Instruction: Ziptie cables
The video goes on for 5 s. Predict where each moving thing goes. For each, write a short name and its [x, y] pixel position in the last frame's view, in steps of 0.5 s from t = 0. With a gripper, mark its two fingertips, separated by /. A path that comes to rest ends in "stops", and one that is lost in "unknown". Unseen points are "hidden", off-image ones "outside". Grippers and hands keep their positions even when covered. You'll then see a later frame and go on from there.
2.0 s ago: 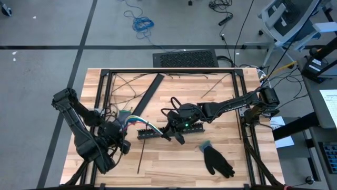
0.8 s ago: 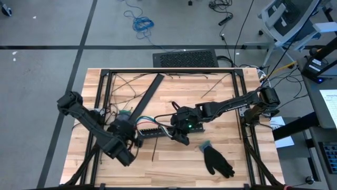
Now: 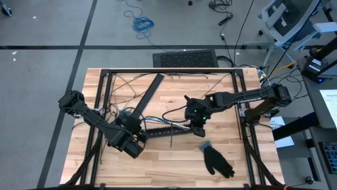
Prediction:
multicolored wire bundle: [162, 121] [164, 123] [166, 124] [171, 125] [173, 126] [174, 128] [174, 129] [173, 129] [172, 129] stops
black zip tie: [172, 135] [174, 131] [175, 128] [178, 126] stops
robot's left gripper: [140, 121]/[140, 121] [142, 123]/[143, 123] [144, 123]/[145, 124] [152, 120]/[153, 121] [157, 126]/[158, 127] [155, 130]/[156, 131] stops
robot's right gripper: [191, 131]/[191, 130] [193, 131]/[193, 131] [197, 131]/[197, 131] [205, 133]/[205, 133] [209, 133]/[209, 133] [208, 127]/[208, 127] [208, 127]/[208, 127] [207, 125]/[207, 125] [206, 126]/[206, 126] [205, 126]/[205, 124] [207, 128]/[207, 121]

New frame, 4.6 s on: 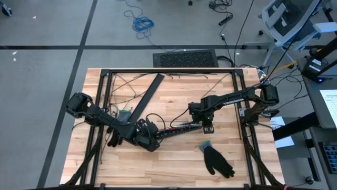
multicolored wire bundle: [171, 130] [170, 130] [170, 131] [170, 131] [169, 131] [169, 131] [169, 132] [167, 132] [165, 134] stops
black zip tie: [180, 125] [180, 126] [180, 126] [180, 127] [179, 127] [179, 127] [178, 128] [177, 129] stops
robot's left gripper: [155, 133]/[155, 133] [155, 133]/[155, 133] [156, 135]/[156, 135] [155, 135]/[155, 135] [155, 134]/[155, 135] [155, 134]/[155, 134] [154, 134]/[154, 134] [151, 135]/[151, 135] [144, 138]/[144, 138] [142, 138]/[142, 138] [144, 136]/[145, 137]
robot's right gripper: [206, 126]/[205, 123] [208, 128]/[207, 121] [207, 125]/[206, 118] [197, 124]/[197, 117] [196, 124]/[195, 120] [195, 123]/[195, 122] [195, 123]/[195, 123] [196, 123]/[196, 123] stops

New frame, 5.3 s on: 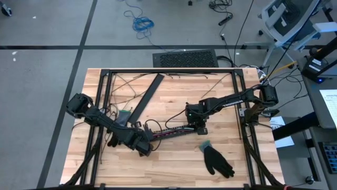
black zip tie: [175, 130] [175, 130] [175, 127] [175, 120] [175, 121] [175, 123] [175, 122] stops
robot's left gripper: [145, 137]/[146, 138] [145, 137]/[145, 139] [142, 130]/[143, 131] [147, 120]/[148, 122] [154, 120]/[155, 121] [151, 122]/[151, 124] [149, 125]/[149, 127] stops
robot's right gripper: [197, 126]/[197, 124] [197, 128]/[196, 123] [197, 128]/[196, 122] [193, 118]/[193, 111] [190, 106]/[190, 99] [191, 127]/[190, 122] [187, 133]/[186, 130] [187, 133]/[187, 130] [187, 132]/[186, 129] stops

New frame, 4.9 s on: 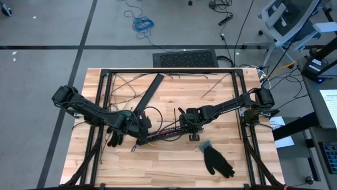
robot's left gripper: [148, 126]/[149, 127] [148, 126]/[149, 127] [145, 128]/[146, 129] [141, 136]/[142, 138] [139, 134]/[140, 135] [139, 134]/[139, 135] [138, 135]/[138, 136] [136, 134]/[136, 135] stops

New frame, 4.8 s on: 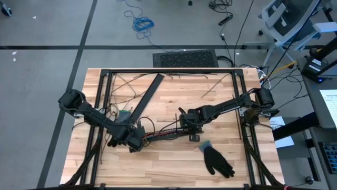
black zip tie: [176, 124] [178, 124] [179, 123] [180, 123] [181, 120] [185, 115] [181, 111] [177, 108] stops
robot's left gripper: [135, 135]/[135, 135] [135, 136]/[135, 136] [135, 136]/[135, 136] [135, 137]/[135, 137] [135, 136]/[135, 136] [131, 136]/[131, 136] [134, 139]/[134, 139] [135, 138]/[135, 140] [132, 137]/[133, 140] [140, 132]/[141, 135] [153, 125]/[154, 128]
robot's right gripper: [191, 129]/[191, 129] [193, 129]/[193, 129] [194, 132]/[194, 132] [195, 134]/[195, 134] [196, 132]/[196, 132] [200, 131]/[200, 131] [199, 130]/[199, 128] [197, 125]/[197, 119] [199, 119]/[199, 111] [199, 112]/[199, 105] [194, 115]/[194, 108]

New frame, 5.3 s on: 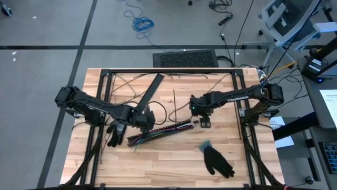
multicolored wire bundle: [163, 132] [163, 132] [163, 132] [163, 131] [164, 130] [163, 123] [163, 107] [165, 95] [164, 100] [161, 95] [165, 91]
black slotted cable duct: [161, 134] [161, 134] [161, 134] [161, 133] [162, 132] [166, 126] [179, 114] [200, 101] stops
black zip tie: [175, 109] [175, 109] [175, 109] [175, 108] [174, 106] [169, 102] [159, 95] [155, 89] [151, 92] [147, 82] [147, 81]
robot's left gripper: [149, 122]/[150, 126] [141, 125]/[142, 128] [139, 129]/[140, 133] [138, 130]/[139, 133] [138, 129]/[139, 132] [139, 127]/[140, 130] [139, 125]/[141, 129] [139, 113]/[141, 116] [140, 88]/[142, 91] [150, 87]/[152, 90] [153, 85]/[154, 87]
robot's right gripper: [202, 120]/[202, 114] [198, 125]/[197, 118] [196, 124]/[195, 117] [196, 124]/[196, 120] [197, 123]/[197, 123] [194, 114]/[194, 114] [186, 90]/[186, 89] [189, 93]/[189, 92] [184, 97]/[184, 96] [191, 79]/[191, 78] [186, 82]/[186, 81]

